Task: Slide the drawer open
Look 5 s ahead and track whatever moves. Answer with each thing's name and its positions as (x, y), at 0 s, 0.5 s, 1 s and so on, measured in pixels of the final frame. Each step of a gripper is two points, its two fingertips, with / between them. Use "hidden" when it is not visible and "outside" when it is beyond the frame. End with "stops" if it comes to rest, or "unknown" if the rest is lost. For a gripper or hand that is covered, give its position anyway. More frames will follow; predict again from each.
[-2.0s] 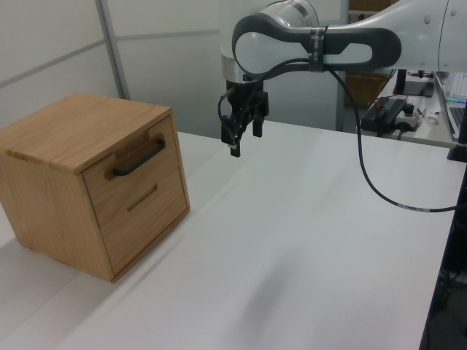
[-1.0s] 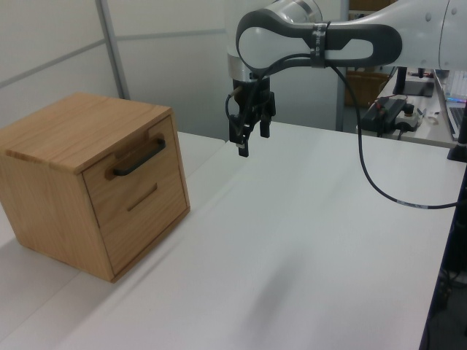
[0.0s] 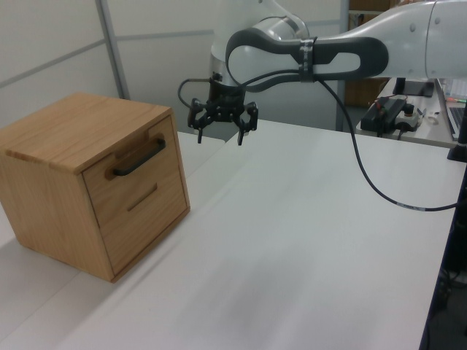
wooden drawer with black handle: (99, 160) (99, 160) (99, 160) (99, 160) (99, 160) (101, 160) (114, 163) (135, 169) (155, 175) (167, 178) (176, 181)
gripper: (239, 143)/(202, 142) (221, 161)/(188, 147) (188, 159)/(157, 140) (170, 166)/(140, 148) (160, 164)/(142, 154) (154, 163)/(148, 159) (169, 165)/(163, 162) (192, 170)/(186, 167) (216, 176)/(209, 173) (232, 179)/(225, 177) (242, 181)/(235, 178)

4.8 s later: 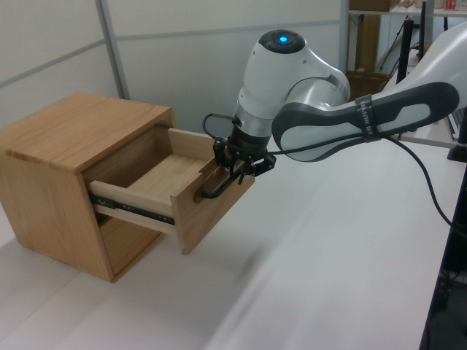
gripper: (239, 180)/(232, 178) (248, 175)/(237, 171) (265, 165)/(232, 153) (287, 169)/(247, 171) (307, 155)/(285, 174) (311, 144)/(296, 166) (312, 140)/(297, 161) (306, 141)/(291, 162) (304, 140)/(289, 161) (304, 139)/(289, 160) (303, 135)/(288, 155)

